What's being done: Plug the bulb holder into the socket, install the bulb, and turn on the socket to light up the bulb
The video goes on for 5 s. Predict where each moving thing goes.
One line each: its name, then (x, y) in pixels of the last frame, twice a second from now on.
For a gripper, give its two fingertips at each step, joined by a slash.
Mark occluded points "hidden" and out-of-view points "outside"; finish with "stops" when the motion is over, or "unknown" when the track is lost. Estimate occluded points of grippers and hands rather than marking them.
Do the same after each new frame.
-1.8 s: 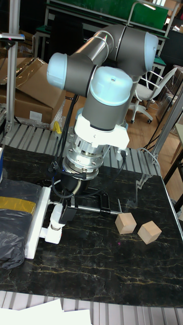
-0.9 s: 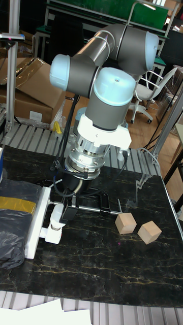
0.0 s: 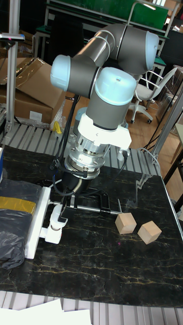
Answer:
black two-finger gripper: (61, 221)/(63, 210) (61, 221)/(64, 210) (60, 221)/(64, 209) (59, 220)/(65, 210) (58, 220)/(66, 210) (57, 220)/(66, 211) (56, 221)/(66, 212) (56, 220)/(66, 212) (55, 219)/(67, 212) (55, 219)/(68, 212) (55, 220)/(70, 212)

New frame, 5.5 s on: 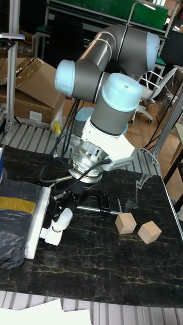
black two-finger gripper: (54, 220)/(71, 213) (58, 220)/(72, 210) (63, 220)/(73, 207) (64, 222)/(72, 207) (65, 225)/(70, 207) (65, 227)/(69, 208) (65, 226)/(68, 214) (67, 221)/(69, 214) (70, 220)/(71, 213) (71, 226)/(74, 210) (68, 225)/(71, 209)

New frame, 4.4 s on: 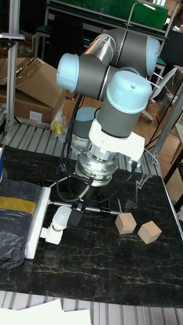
black two-finger gripper: (72, 226)/(75, 210) (68, 225)/(72, 209) (65, 225)/(68, 208) (63, 224)/(66, 208) (62, 224)/(65, 211) (61, 223)/(65, 212) (60, 223)/(66, 212) (59, 223)/(66, 212) (58, 223)/(67, 213) (58, 223)/(68, 213) (57, 222)/(69, 214)

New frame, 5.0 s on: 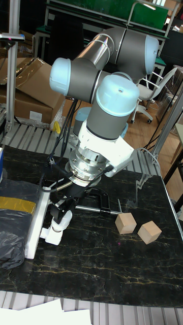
black two-finger gripper: (57, 222)/(69, 214) (56, 222)/(69, 215) (56, 221)/(69, 216) (56, 221)/(70, 217) (56, 220)/(71, 218) (57, 219)/(71, 216) (58, 219)/(72, 215) (60, 219)/(73, 213) (62, 219)/(74, 212) (63, 222)/(73, 209) (63, 225)/(72, 208)

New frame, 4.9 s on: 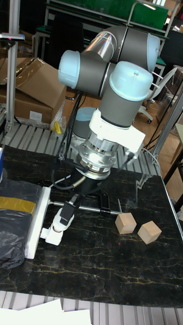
black two-finger gripper: (63, 224)/(72, 208) (63, 226)/(70, 209) (64, 227)/(69, 209) (64, 227)/(68, 210) (63, 226)/(67, 212) (61, 225)/(67, 214) (60, 225)/(67, 214) (58, 224)/(68, 215) (57, 223)/(68, 216) (57, 223)/(69, 217) (56, 223)/(70, 219)

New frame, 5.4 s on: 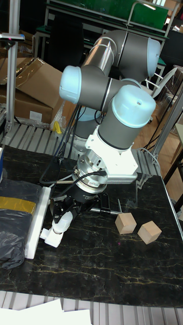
white light bulb: (62, 222) (62, 222) (63, 221) (63, 221) (63, 221) (63, 221) (63, 220) (62, 220) (61, 220) (58, 218) (56, 216)
black two-finger gripper: (56, 222)/(70, 220) (56, 222)/(71, 219) (56, 222)/(71, 219) (61, 224)/(74, 221) (71, 227)/(79, 225) (80, 230)/(83, 229) (77, 232)/(79, 231) (71, 234)/(72, 232) (65, 236)/(66, 234) (63, 235)/(63, 233) (62, 233)/(63, 231)

